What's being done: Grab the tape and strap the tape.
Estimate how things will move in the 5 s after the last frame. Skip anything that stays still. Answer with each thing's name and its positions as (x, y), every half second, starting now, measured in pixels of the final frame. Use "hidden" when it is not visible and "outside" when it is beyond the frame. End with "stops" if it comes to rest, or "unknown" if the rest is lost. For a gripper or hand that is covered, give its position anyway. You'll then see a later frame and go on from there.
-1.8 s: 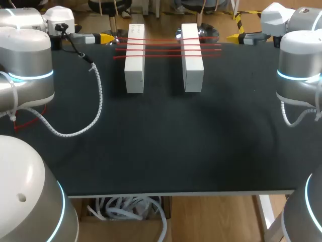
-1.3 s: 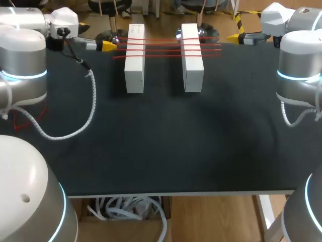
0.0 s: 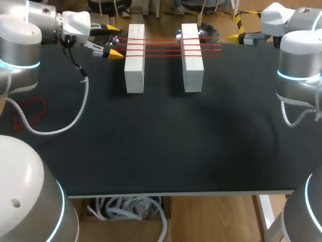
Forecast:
red zip tie: (167, 56) (167, 56) (167, 56) (167, 56) (167, 56) (167, 56) (167, 56) (167, 56) (167, 56) (171, 54) (176, 51)
robot's left gripper: (118, 41) (119, 50) (116, 53) (114, 55) (110, 56) (110, 55) (112, 55) (113, 56) (114, 56) (118, 48) (123, 41)

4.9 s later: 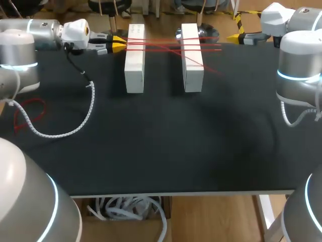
red zip tie: (175, 52) (178, 47) (182, 41) (185, 36) (188, 35) stops
robot's left gripper: (123, 43) (123, 41) (127, 32) (135, 26) (138, 28) stops
robot's right gripper: (244, 26) (244, 26) (244, 26) (244, 26) (244, 26) (244, 26) (255, 27) (261, 35) (262, 53) (251, 68) (250, 71)

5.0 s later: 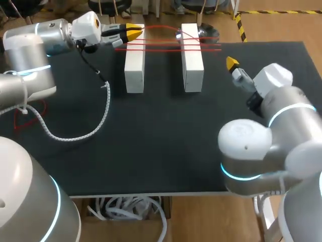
robot's right gripper: (250, 71) (245, 73) (238, 71) (238, 69) (240, 59) (238, 64) (234, 50) (228, 51) (230, 47) (233, 46) (237, 45)

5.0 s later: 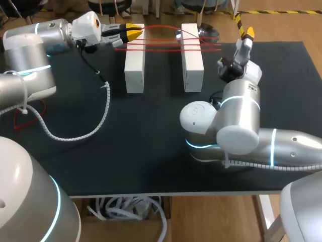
red zip tie: (189, 33) (191, 32) (191, 32) (192, 31) (194, 31) (197, 32) (198, 35) (197, 30) (196, 27) (198, 30) (198, 30)
robot's right gripper: (237, 45) (238, 45) (239, 47) (239, 47) (239, 48) (238, 48) (240, 48) (240, 45) (235, 40) (239, 39) (239, 39)

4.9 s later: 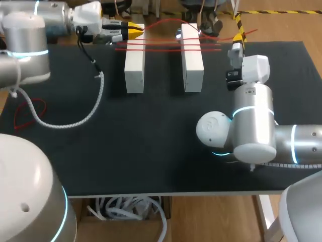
red zip tie: (198, 30) (199, 27) (199, 41) (201, 45) (204, 46) (206, 47) (206, 47) (204, 48) (203, 47) stops
robot's left gripper: (139, 29) (141, 24) (144, 23) (151, 17) (161, 20) stops
robot's right gripper: (239, 39) (239, 39) (239, 39) (239, 39) (239, 39) (239, 39) (239, 39) (236, 38) (233, 33) (234, 32) (231, 33)

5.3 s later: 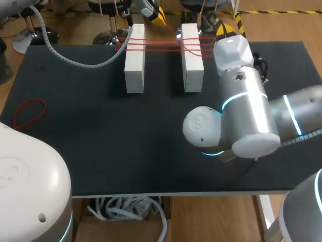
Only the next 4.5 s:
red zip tie: (201, 44) (201, 42) (200, 40) (199, 37) (197, 33) (195, 30) (193, 28) (192, 28) stops
robot's right gripper: (225, 29) (216, 22) (214, 22) (214, 22) (199, 19) (195, 16) (191, 17) (188, 18) (185, 18) (184, 20)

